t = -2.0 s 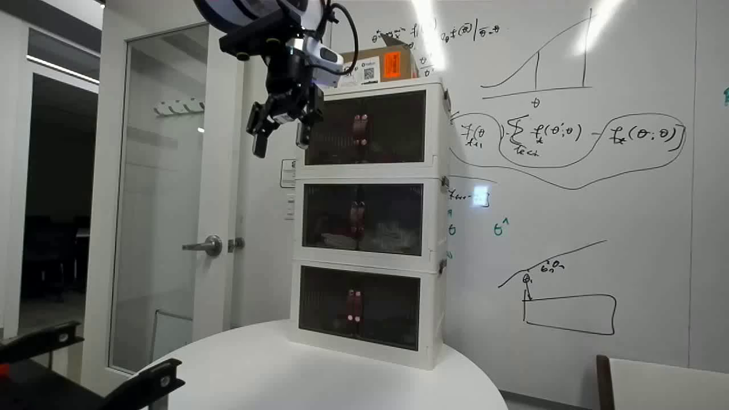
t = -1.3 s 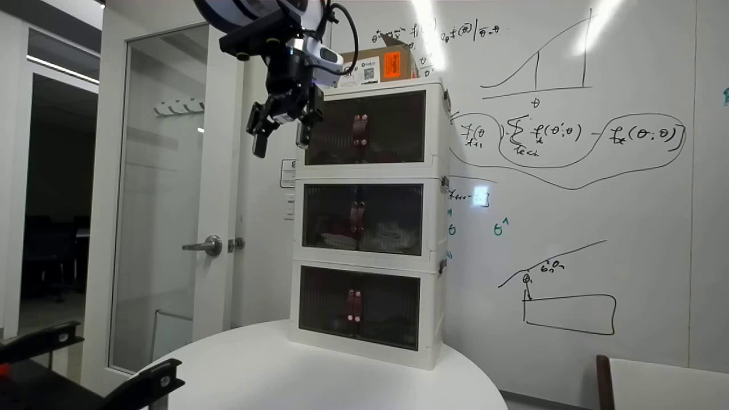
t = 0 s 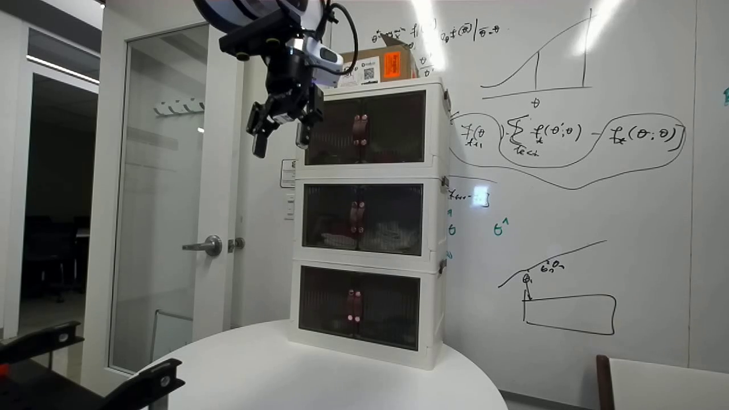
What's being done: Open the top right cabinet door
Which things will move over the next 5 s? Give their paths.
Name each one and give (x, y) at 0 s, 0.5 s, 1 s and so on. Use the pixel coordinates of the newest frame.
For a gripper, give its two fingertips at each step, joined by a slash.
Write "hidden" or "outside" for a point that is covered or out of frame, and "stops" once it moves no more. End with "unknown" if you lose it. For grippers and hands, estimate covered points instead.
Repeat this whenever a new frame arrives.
gripper: (302, 148)/(262, 158) (290, 153)/(253, 158) (280, 155)/(246, 148) (297, 155)/(262, 139) (307, 146)/(274, 123) (302, 146)/(271, 119) (308, 132)/(280, 105) (328, 119)/(301, 100) (347, 121)/(322, 107) (358, 119)/(332, 106) (361, 123)/(335, 112)

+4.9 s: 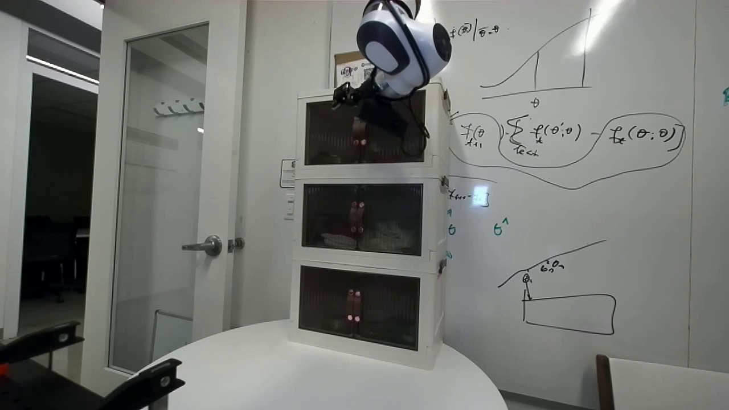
gripper: (358, 122)/(333, 110) (364, 126)/(337, 115) (360, 128)/(334, 118) (363, 129)/(337, 120) (368, 135)/(343, 127) (363, 135)/(344, 128) (360, 131)/(355, 130) (358, 131)/(357, 130) (361, 130)/(360, 130) (364, 128)/(363, 128) (368, 123)/(367, 123)

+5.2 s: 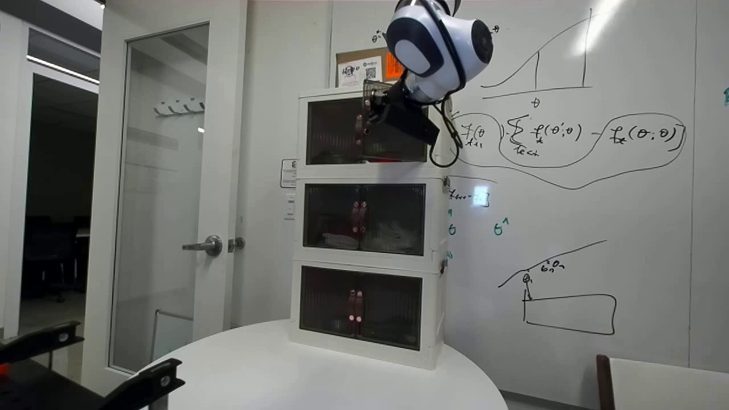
gripper: (374, 123)/(370, 121) (401, 125)/(379, 115) (421, 119)/(391, 107) (428, 94)/(396, 80) (404, 62)/(369, 47) (387, 53)/(351, 46) (376, 54)/(341, 47) (376, 71)/(345, 66) (388, 74)/(358, 75) (402, 74)/(373, 79) (407, 85)/(380, 91)

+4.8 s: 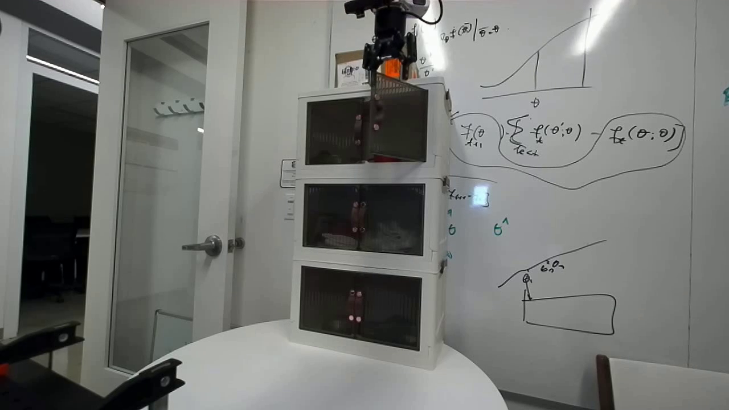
dark translucent cabinet door: (400, 121) (409, 119) (418, 117) (426, 116) stops
gripper: (403, 83)/(375, 88) (422, 80)/(393, 90) (449, 75)/(412, 84) (469, 81)/(431, 89) (469, 44)/(432, 54) outside/(406, 2) (399, 17)/(365, 14) (369, 61)/(338, 48) (388, 90)/(358, 85) (393, 96)/(363, 94) (402, 101)/(373, 105)

